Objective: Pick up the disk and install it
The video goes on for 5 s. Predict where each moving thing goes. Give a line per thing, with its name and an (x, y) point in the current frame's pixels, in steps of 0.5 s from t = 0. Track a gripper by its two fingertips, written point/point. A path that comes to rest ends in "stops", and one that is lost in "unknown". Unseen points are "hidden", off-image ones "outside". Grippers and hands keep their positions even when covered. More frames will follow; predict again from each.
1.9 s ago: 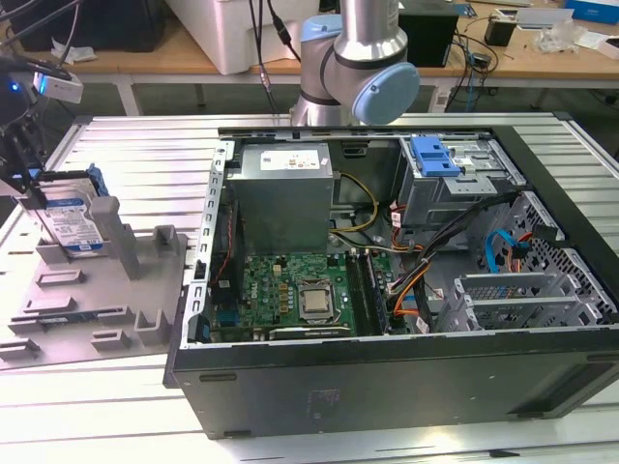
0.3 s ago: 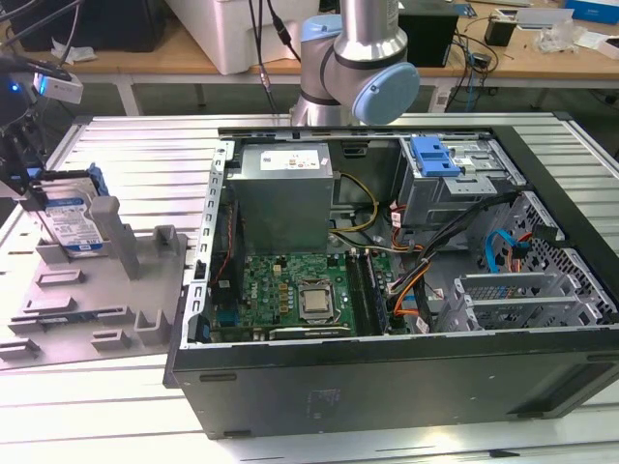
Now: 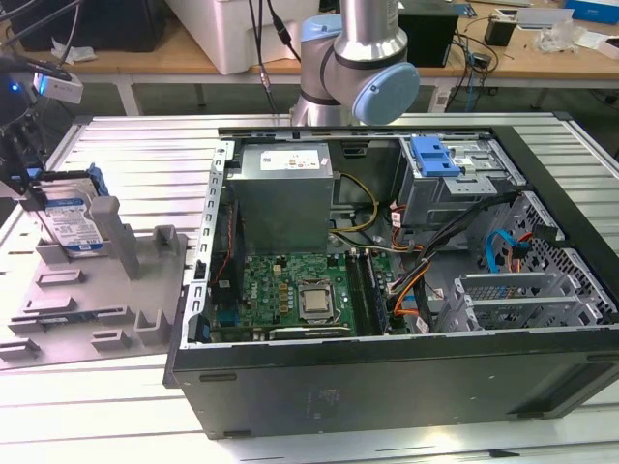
hard drive in blue caddy: (73, 214) (73, 214) (73, 214) (73, 214) (72, 213) (71, 212) (69, 208) (66, 205) (64, 201) (61, 197) (59, 193)
gripper: (48, 197)/(39, 215) (47, 198)/(40, 214) (47, 199)/(40, 213) (47, 199)/(40, 213) (47, 199)/(40, 213) (46, 197)/(39, 211) (42, 192)/(36, 206) (40, 188)/(33, 202) (37, 184)/(30, 197) (35, 180)/(27, 193) (32, 175)/(24, 189)

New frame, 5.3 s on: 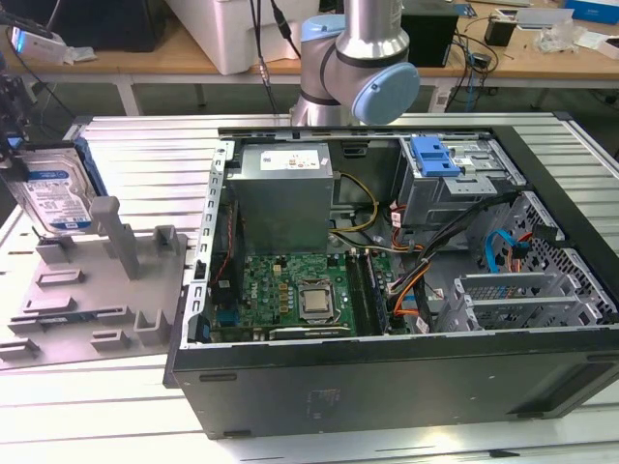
hard drive in blue caddy: (57, 190) (52, 184) (48, 177) (44, 170) (38, 161) (33, 152) (28, 142) (21, 131) (14, 116) (10, 106) (9, 104)
gripper: (29, 171)/(21, 185) (25, 165)/(17, 179) (20, 157)/(11, 171) (16, 150)/(6, 163) (9, 140)/outside (2, 130)/outside outside outside outside outside outside

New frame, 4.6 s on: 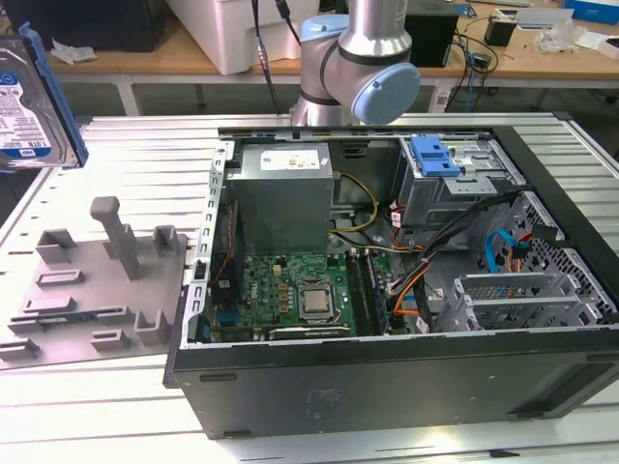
hard drive in blue caddy: (9, 104) (9, 104) (13, 103) (24, 98) (35, 94) (43, 93) (60, 91) (79, 90) (98, 89) (112, 89) (126, 89)
gripper: outside outside outside outside outside (8, 70)/outside (23, 67)/(12, 79) (44, 65)/(34, 77) (65, 64)/(56, 76) (80, 64)/(72, 76) (97, 64)/(89, 76)

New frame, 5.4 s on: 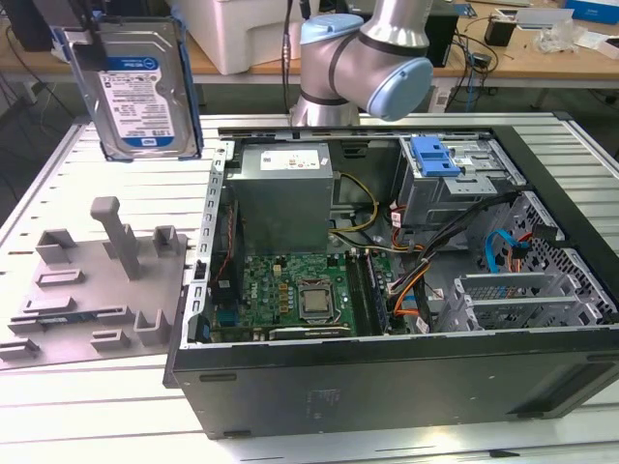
hard drive in blue caddy: (137, 89) (153, 89) (168, 89) (183, 90) (198, 90) (210, 92) (222, 94) (233, 97) (245, 100) (256, 104) (270, 110)
gripper: (109, 64)/(102, 76) (121, 64)/(115, 76) (140, 64)/(135, 75) (157, 63)/(153, 75) (173, 63)/(170, 75) (189, 64)/(187, 76) (202, 66)/(200, 78) (212, 69)/(210, 82) (220, 73)/(219, 85) (232, 77)/(232, 90) (246, 82)/(246, 96)

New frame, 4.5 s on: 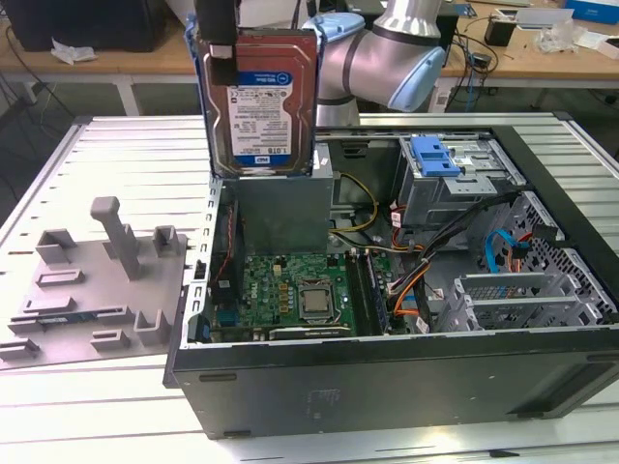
hard drive in blue caddy: (256, 104) (270, 110) (284, 116) (298, 122) (312, 128) (327, 135) (344, 144) (363, 152) (383, 160) (401, 168) (419, 175)
gripper: (232, 77)/(232, 90) (246, 82)/(246, 96) (259, 88)/(259, 102) (272, 94)/(274, 109) (285, 100)/(288, 116) (298, 106)/(302, 122) (314, 112)/(318, 129) (335, 120)/(341, 138) (352, 127)/(360, 146) (371, 134)/(380, 153) (388, 140)/(397, 160)

